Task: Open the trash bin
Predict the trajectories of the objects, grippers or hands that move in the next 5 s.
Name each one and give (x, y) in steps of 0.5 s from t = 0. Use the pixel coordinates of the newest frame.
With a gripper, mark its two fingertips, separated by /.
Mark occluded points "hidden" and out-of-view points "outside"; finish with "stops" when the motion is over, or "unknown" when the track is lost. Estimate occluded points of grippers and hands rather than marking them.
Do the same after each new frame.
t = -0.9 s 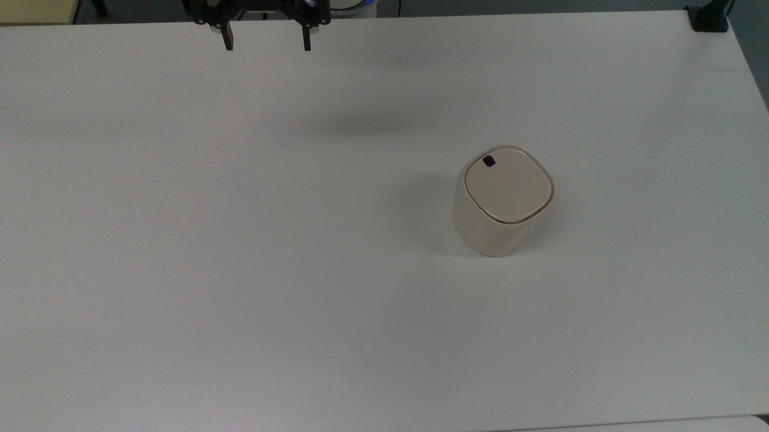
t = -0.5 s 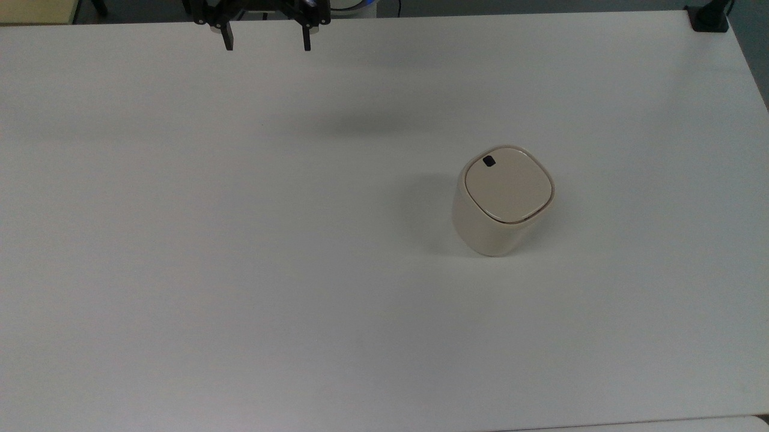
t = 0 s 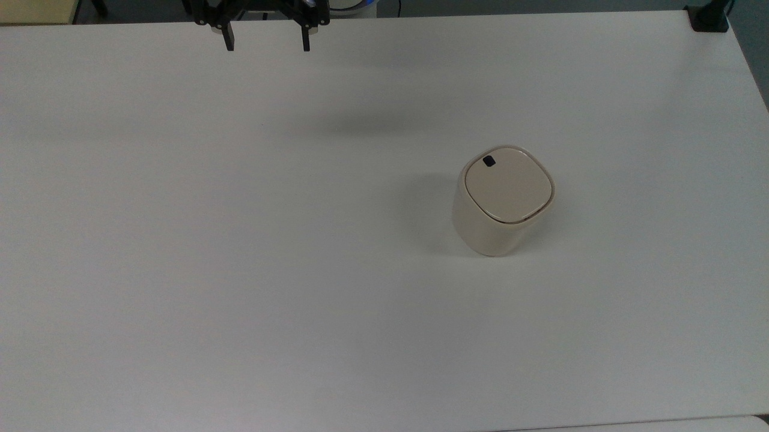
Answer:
beige trash bin lid: (509, 185) (509, 185) (509, 185) (509, 185) (509, 185) (509, 185) (511, 186) (518, 182) (530, 186) (538, 190) (538, 190)
gripper: (236, 46)/(304, 47) (260, 54)/(276, 54) (280, 62)/(286, 62) (386, 117)/(386, 117) (460, 139)/(460, 139) (495, 167)/(495, 167) (495, 172)/(495, 171) (494, 165)/(494, 165) (379, 123)/(380, 123) (266, 51)/(273, 51) (227, 36)/(277, 37)

